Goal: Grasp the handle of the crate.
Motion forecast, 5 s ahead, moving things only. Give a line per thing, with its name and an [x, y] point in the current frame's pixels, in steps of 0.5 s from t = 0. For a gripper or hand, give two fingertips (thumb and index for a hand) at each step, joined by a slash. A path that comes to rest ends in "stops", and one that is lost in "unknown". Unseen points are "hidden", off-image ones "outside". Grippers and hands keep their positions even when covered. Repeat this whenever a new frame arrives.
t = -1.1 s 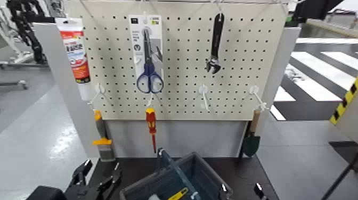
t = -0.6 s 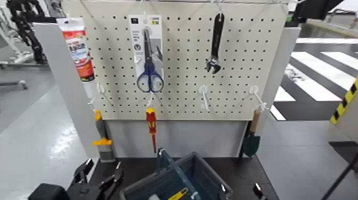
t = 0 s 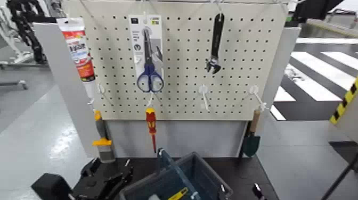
gray crate with blue handle: [177, 189] [177, 189] [177, 189] [177, 189] [177, 189] [177, 189] [177, 189] [178, 189] [179, 189] [181, 193] [182, 195]
left gripper: [98, 159]/[129, 161] [118, 163]/[140, 159] [136, 171]/[148, 162] [152, 178]/[160, 166] [164, 175]/[168, 158] [171, 173]/[176, 155] [176, 175]/[184, 156] [181, 176]/[191, 162] [183, 177]/[193, 164] [187, 182]/[196, 170] [190, 187]/[198, 177]
human hand: outside outside outside outside outside outside outside outside [337, 139]/[342, 148] [326, 137]/[331, 147] [332, 144]/[337, 156]

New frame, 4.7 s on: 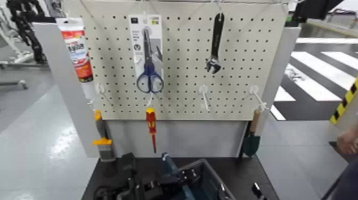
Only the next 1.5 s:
left gripper: [189, 185]/[197, 174] [191, 189]/[199, 179] [193, 193]/[202, 183] [195, 196]/[204, 187]
human hand: [337, 141]/[342, 153] [329, 146]/[333, 158] [320, 151]/[324, 162] [313, 155]/[317, 166]

